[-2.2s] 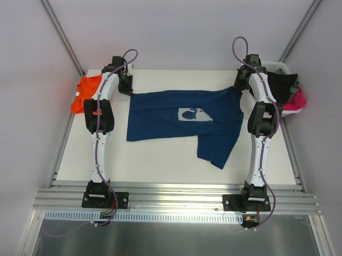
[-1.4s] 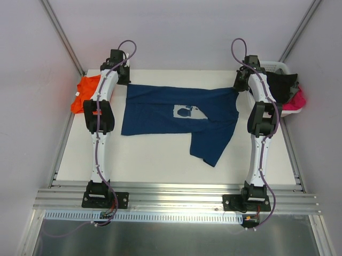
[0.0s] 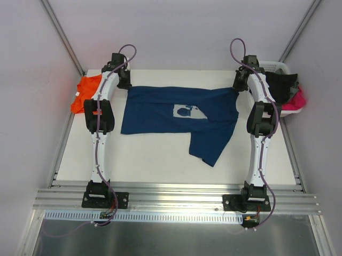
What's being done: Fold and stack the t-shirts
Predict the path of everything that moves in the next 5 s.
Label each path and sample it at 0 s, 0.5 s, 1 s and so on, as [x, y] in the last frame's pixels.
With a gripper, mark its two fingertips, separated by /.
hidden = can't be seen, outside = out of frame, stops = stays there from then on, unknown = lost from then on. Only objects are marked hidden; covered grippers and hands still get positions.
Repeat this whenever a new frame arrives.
robot's left gripper: [128, 89]/[129, 89] [118, 85]/[133, 85] [121, 84]/[136, 84] [138, 99]/[150, 96] [140, 109]/[152, 106] [140, 109]/[152, 106] [140, 109]/[152, 106] [140, 109]/[152, 106] [140, 109]/[152, 106] [136, 110]/[149, 107] [120, 123]/[134, 119]
robot's right gripper: [234, 91]/[234, 91] [234, 91]/[234, 91] [230, 92]/[238, 94] [216, 114]/[221, 115] [205, 117]/[209, 118] [212, 113]/[216, 114] [211, 117]/[215, 117] [210, 119]/[210, 119] [207, 119]/[207, 119] [208, 119]/[216, 120] [212, 152]/[219, 153]

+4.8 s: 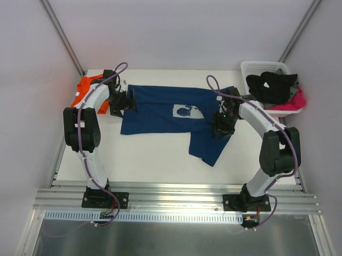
navy blue t-shirt: [184, 115] [184, 115] [184, 115] [184, 115] [184, 115] [184, 115] [184, 115] [184, 114] [184, 112] [182, 107] [182, 105]
robot's left gripper: [124, 117]/[138, 113] [119, 129]/[133, 126] [118, 129]/[132, 125] [115, 122]/[130, 118] [113, 126]/[126, 122] [119, 134]/[128, 130] [124, 131]/[125, 130] [124, 130]/[125, 130] [123, 122]/[123, 121] [124, 106]/[124, 106] [127, 100]/[127, 100]
robot's right gripper: [212, 137]/[219, 138] [212, 163]/[218, 165] [210, 163]/[215, 165] [212, 164]/[212, 164] [212, 162]/[212, 162] [213, 162]/[213, 162] [213, 159]/[213, 159] [216, 150]/[216, 150] [220, 134]/[220, 134] [225, 109]/[225, 109] [223, 96]/[223, 96]

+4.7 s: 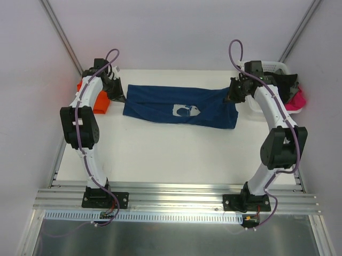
navy blue t-shirt: [182, 106] [181, 104] [181, 102] [180, 101] stops
robot's left gripper: [126, 102]/[126, 101] [126, 99]/[126, 99] [123, 93]/[123, 93] [123, 94]/[124, 94] [115, 94]/[131, 92] [126, 93]/[141, 92] [133, 104]/[146, 102] [134, 105]/[147, 102] [134, 107]/[147, 104] stops
robot's right gripper: [224, 102]/[224, 102] [225, 95]/[225, 95] [227, 87]/[227, 87] [224, 85]/[224, 85] [215, 83]/[224, 84] [205, 90]/[215, 91] [200, 102]/[209, 104] [198, 95]/[207, 97] [197, 83]/[206, 85] [194, 91]/[202, 93] [193, 90]/[202, 92]

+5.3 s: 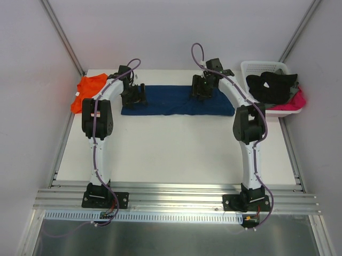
navy blue t-shirt: [178, 100] [178, 101] [178, 101] [178, 101] [179, 101] [179, 102] [177, 110] stops
robot's left gripper: [134, 108]/[147, 105] [134, 112]/[147, 108] [134, 114]/[147, 110] [132, 108]/[146, 105] [132, 96]/[146, 96] [132, 103]/[146, 103] [132, 130]/[147, 130] [135, 133]/[151, 136] [134, 115]/[149, 118] [123, 127]/[133, 127] [122, 143]/[130, 144]
robot's right gripper: [190, 98]/[199, 99] [192, 91]/[201, 91] [187, 85]/[196, 85] [201, 92]/[211, 93] [204, 104]/[213, 106] [204, 106]/[213, 109] [209, 96]/[218, 100] [204, 93]/[213, 96] [196, 91]/[206, 94] [196, 94]/[206, 96] [194, 95]/[204, 97]

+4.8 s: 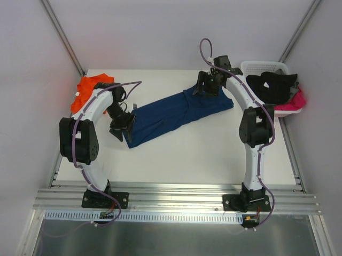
robot's left gripper: [123, 141]/[130, 141] [124, 144]/[131, 144] [128, 143]/[134, 144] [132, 142]/[134, 143] [132, 140]/[133, 140] [128, 134]/[128, 134] [125, 130]/[126, 130] [124, 127]/[126, 127] [116, 124]/[127, 126] [125, 124]/[128, 125] [135, 124]/[136, 124]
robot's right gripper: [194, 95]/[204, 97] [194, 95]/[203, 97] [194, 95]/[204, 97] [194, 95]/[204, 97] [194, 95]/[204, 97] [194, 95]/[204, 97] [194, 95]/[204, 97] [192, 96]/[202, 97] [192, 97]/[202, 98] [192, 102]/[202, 104] [193, 107]/[203, 109]

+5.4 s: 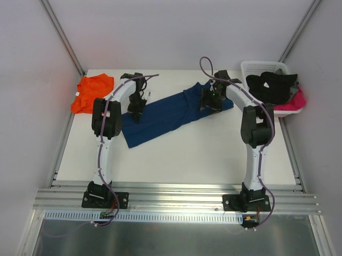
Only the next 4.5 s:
navy blue t-shirt: [176, 111] [174, 114] [172, 113] [172, 113] [171, 113] [169, 114] stops
robot's left gripper: [138, 122]/[138, 123] [135, 130]/[136, 130] [137, 138]/[138, 139] [139, 121]/[139, 121] [135, 123]/[136, 123] [132, 128]/[132, 128] [131, 135]/[131, 135] [137, 141]/[138, 141] [127, 127]/[128, 127] [124, 130]/[124, 130]
robot's right gripper: [199, 111]/[209, 114] [199, 105]/[209, 107] [197, 99]/[206, 103] [197, 98]/[206, 101] [197, 92]/[207, 96] [195, 97]/[204, 101] [195, 92]/[203, 96] stops

